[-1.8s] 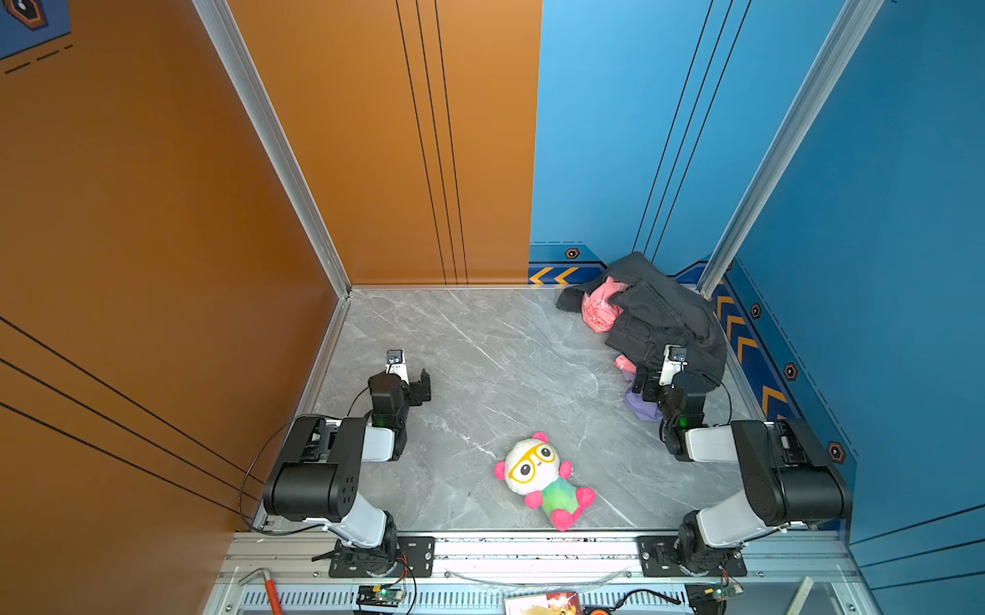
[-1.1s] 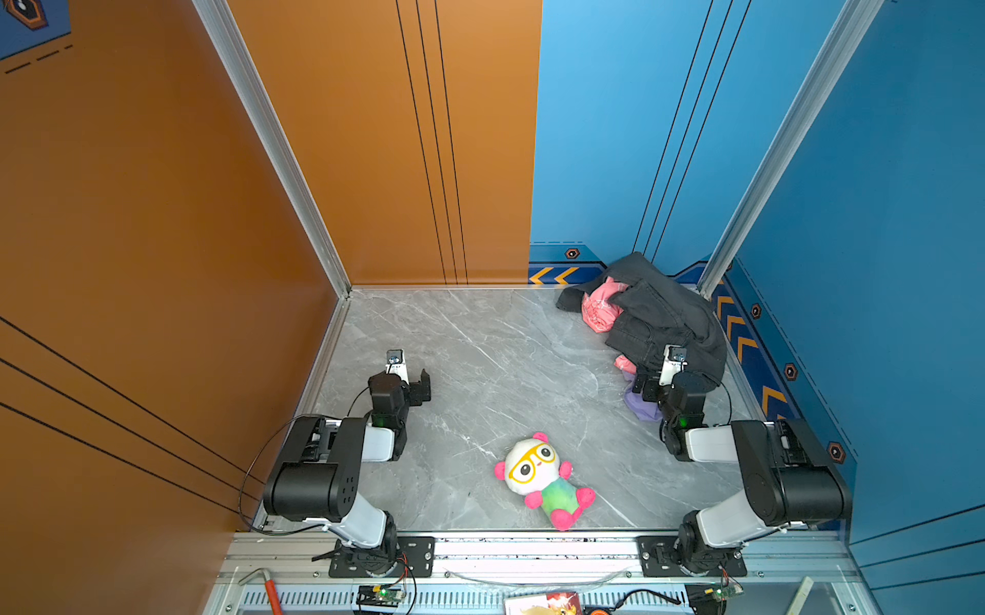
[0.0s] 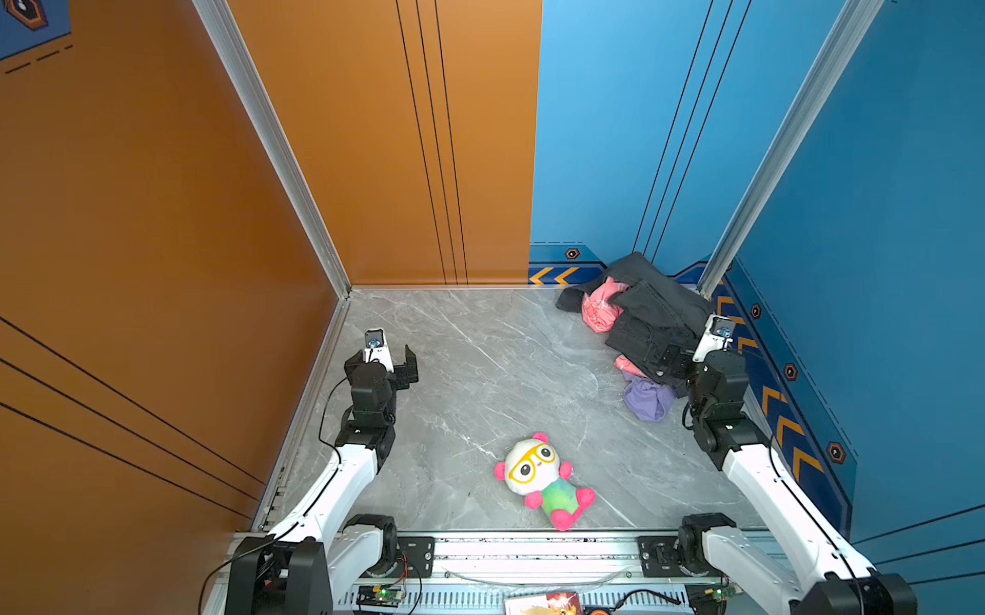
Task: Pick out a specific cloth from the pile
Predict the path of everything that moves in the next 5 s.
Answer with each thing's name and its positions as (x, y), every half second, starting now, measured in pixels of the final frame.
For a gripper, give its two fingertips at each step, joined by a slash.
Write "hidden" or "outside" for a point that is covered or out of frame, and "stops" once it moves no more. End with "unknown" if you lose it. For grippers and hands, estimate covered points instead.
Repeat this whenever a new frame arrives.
purple shirt: (653, 391) (653, 391) (653, 391) (653, 391) (653, 391) (653, 386) (657, 376) (663, 363) (667, 356) (671, 349) (646, 349)
dark grey garment: (660, 320) (660, 320) (660, 320) (660, 320) (660, 320) (660, 318) (659, 313) (657, 307) stops
robot's left gripper: (363, 352)/(406, 348) (375, 349)/(415, 345) (425, 360)/(460, 360) (439, 367)/(473, 369) stops
robot's right gripper: (673, 334)/(719, 344) (681, 363)/(725, 379) (664, 394)/(695, 412) (658, 409)/(675, 421) (658, 409)/(663, 413) (668, 391)/(668, 392) (686, 355)/(687, 356) (699, 329)/(700, 330) (706, 296)/(707, 297) (709, 258)/(710, 259) (636, 254)/(637, 254)

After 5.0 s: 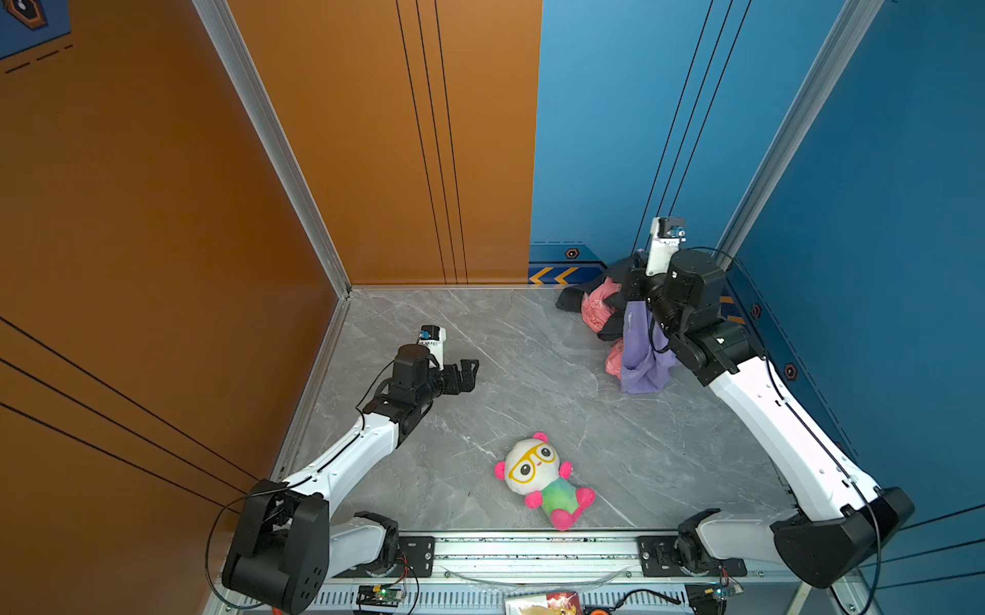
purple shirt: (646, 349) (605, 389) (605, 389) (605, 389) (604, 389) (614, 380) (639, 359) (655, 343) (644, 321) (578, 336) (537, 374)
dark grey garment: (653, 303) (659, 329) (659, 329) (659, 329) (659, 329) (658, 323) (657, 312) (663, 321) (663, 326) (659, 333) (657, 334)
robot's right gripper: (636, 254)/(637, 254) (555, 314)/(577, 303) (602, 338)/(628, 335) (625, 375)/(649, 382) (623, 384)/(635, 389) (637, 367)/(639, 368) (668, 325)/(670, 326) (694, 284)/(695, 285) (682, 245)/(684, 246) (551, 259)/(555, 259) (523, 293)/(546, 284)

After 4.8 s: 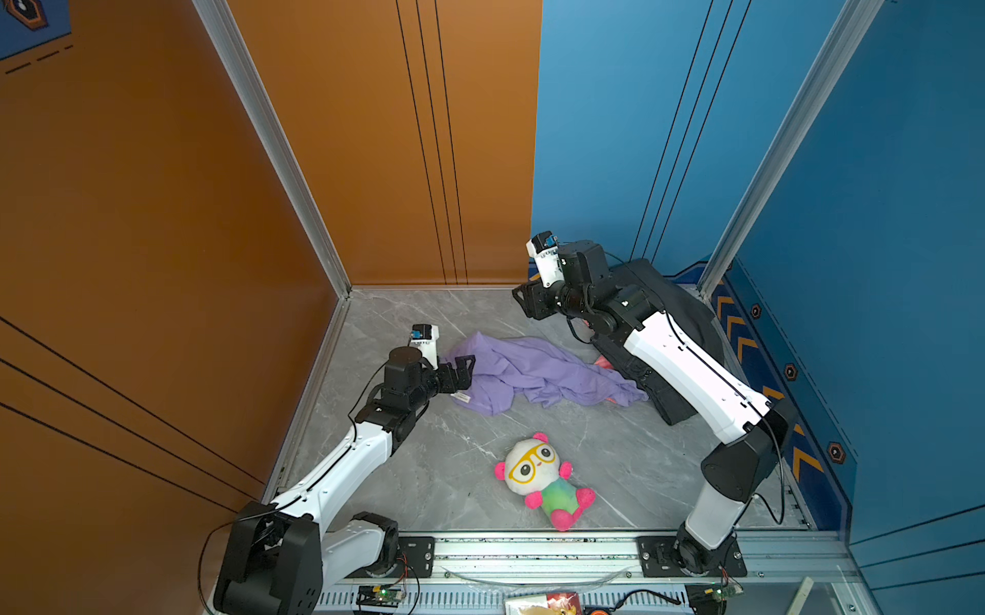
purple shirt: (537, 374) (537, 374) (537, 374) (537, 374) (537, 375) (480, 341) (426, 241) (409, 321) (411, 335) stops
robot's left gripper: (441, 359)/(474, 358) (462, 348)/(495, 352) (508, 354)/(537, 358) (516, 364)/(537, 361) (522, 358)/(523, 358) (481, 272)/(482, 272) (403, 174)/(403, 174) (416, 340)/(417, 340) (419, 401)/(419, 400) (417, 404)/(422, 400) (384, 352)/(412, 335)
robot's right gripper: (515, 292)/(536, 284) (553, 292)/(578, 285) (571, 296)/(605, 291) (568, 308)/(605, 302) (571, 320)/(608, 315) (571, 319)/(607, 314) (570, 317)/(606, 311) (569, 315)/(605, 309) (555, 322)/(589, 317) stops

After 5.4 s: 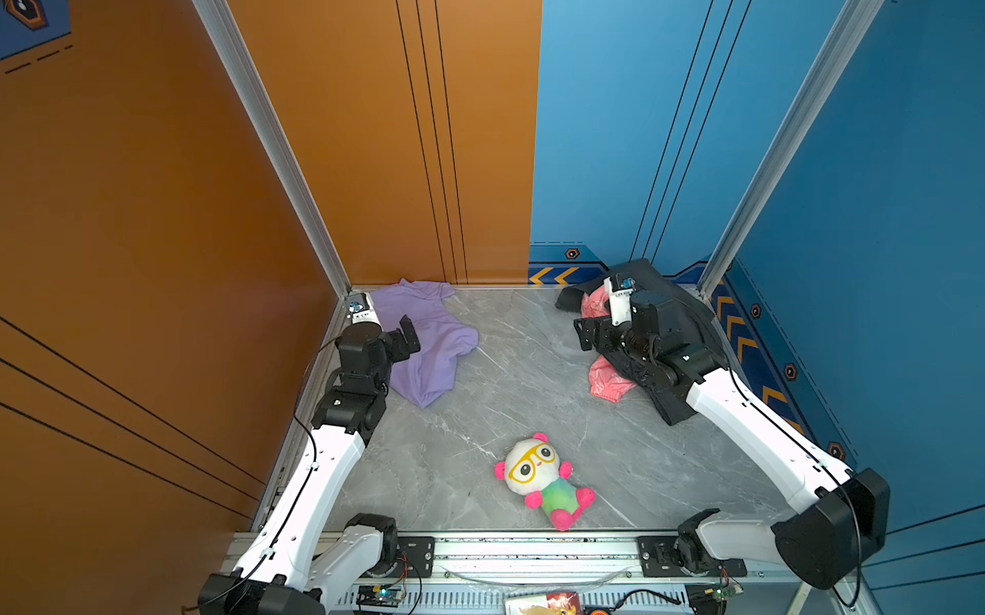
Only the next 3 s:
robot's left gripper: (362, 329)/(406, 318) (377, 360)/(418, 356) (382, 371)/(420, 370) stops
robot's right gripper: (576, 322)/(615, 316) (637, 357)/(680, 361) (653, 381)/(696, 385) (646, 378)/(686, 383) (637, 369)/(675, 372) stops

